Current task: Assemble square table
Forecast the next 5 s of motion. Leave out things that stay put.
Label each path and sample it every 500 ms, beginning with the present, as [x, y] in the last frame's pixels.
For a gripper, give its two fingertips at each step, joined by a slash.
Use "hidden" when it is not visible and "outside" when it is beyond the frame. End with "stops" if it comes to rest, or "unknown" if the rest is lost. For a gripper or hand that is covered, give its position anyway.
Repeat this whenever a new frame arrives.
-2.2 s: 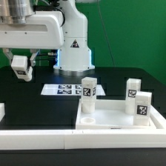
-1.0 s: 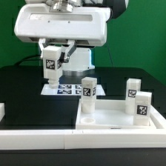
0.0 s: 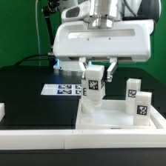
white table leg: [95, 86] [93, 93] [88, 94] [86, 99] [89, 101] [92, 103] [92, 104] [89, 104] stops
gripper: [90, 80]/[104, 81] [90, 88]/[104, 89] [83, 89]/[97, 91] [81, 93]/[95, 94] [83, 95]/[97, 96] [88, 98]/[101, 100] [87, 99]/[104, 101] [80, 98]/[110, 102] [80, 97]/[110, 101] [70, 90]/[102, 92] [73, 89]/[104, 90]

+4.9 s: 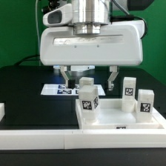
white table leg: [89, 104] [89, 104] [89, 104] [90, 105] [93, 106] [98, 107] [92, 106] [92, 106] [92, 106] [93, 106] [95, 107]
white square tabletop with attached legs: [116, 113] [116, 113] [116, 113] [116, 113] [119, 115] [120, 115] stops
gripper: [73, 89]/[104, 90] [71, 89]/[101, 90] [76, 98]/[105, 100] [84, 99]/[95, 100] [87, 98]/[93, 102] [102, 100]/[100, 103] [100, 97]/[99, 105] [94, 96]/[106, 105] [83, 100]/[110, 107] [87, 102]/[103, 106] [90, 103]/[97, 106]

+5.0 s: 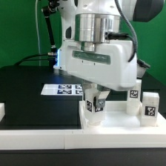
gripper: [90, 103]/[97, 106] [95, 103]/[94, 106] [98, 103]/[94, 107] [94, 100]/[107, 106] [83, 100]/[110, 105] [89, 102]/[103, 104] [91, 102]/[96, 105] [95, 102]/[92, 105] [86, 101]/[100, 107] [78, 102]/[106, 105] [85, 103]/[99, 105]

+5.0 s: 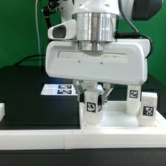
gripper: [85, 103]/[99, 105] [87, 103]/[96, 106] [92, 103]/[91, 106] [91, 101]/[91, 109] [86, 102]/[102, 109] [77, 105]/[106, 110] [85, 106]/[97, 109] [85, 105]/[92, 108] [98, 107]/[95, 110] [102, 108]/[91, 114] [98, 107]/[102, 114]

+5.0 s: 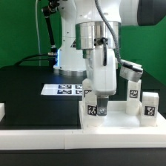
gripper: [98, 107]/[102, 114] [84, 107]/[104, 112] [84, 109]/[98, 112] [86, 109]/[91, 112] [92, 108]/[85, 112] [98, 106]/[94, 114] [92, 106]/[105, 115] [82, 107]/[103, 112] [87, 108]/[95, 112] [91, 107]/[89, 111] [94, 107]/[88, 112]

